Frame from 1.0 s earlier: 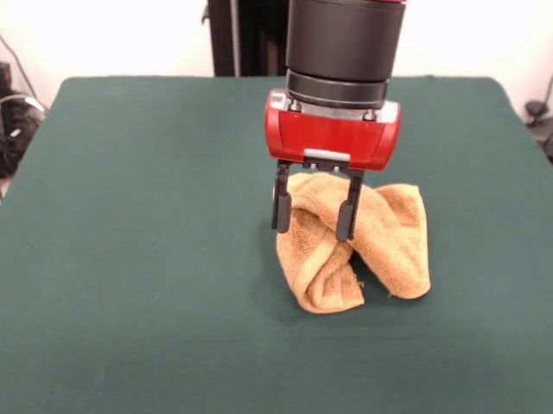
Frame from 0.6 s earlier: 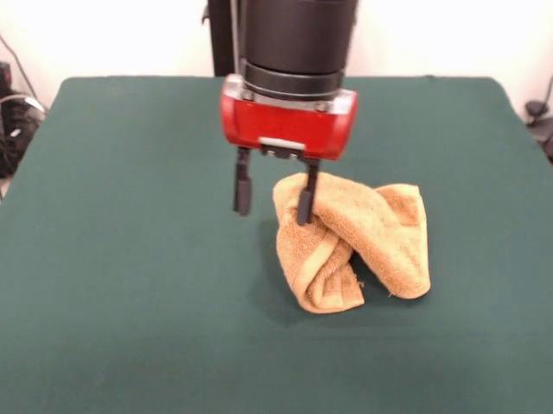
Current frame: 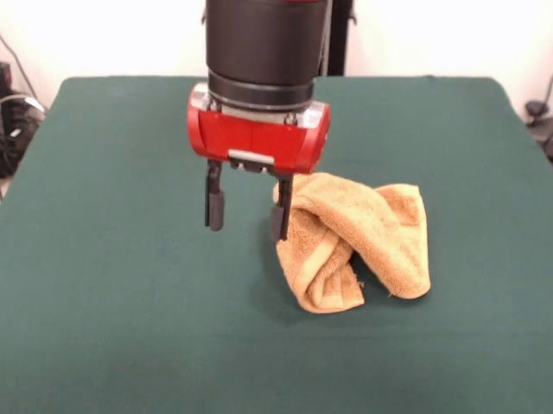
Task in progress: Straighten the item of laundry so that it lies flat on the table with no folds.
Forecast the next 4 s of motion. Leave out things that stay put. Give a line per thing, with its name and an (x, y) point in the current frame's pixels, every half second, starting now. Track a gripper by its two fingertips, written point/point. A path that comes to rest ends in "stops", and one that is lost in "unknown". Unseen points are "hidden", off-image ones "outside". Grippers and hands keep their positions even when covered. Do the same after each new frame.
gripper: (272, 242)/(226, 233) (304, 291)/(260, 283) (338, 305)/(295, 298) (312, 270)/(270, 263) (276, 255)/(234, 248) (306, 258)/(263, 252) (354, 246)/(313, 242) (387, 262)/(344, 257) (373, 298)/(330, 292)

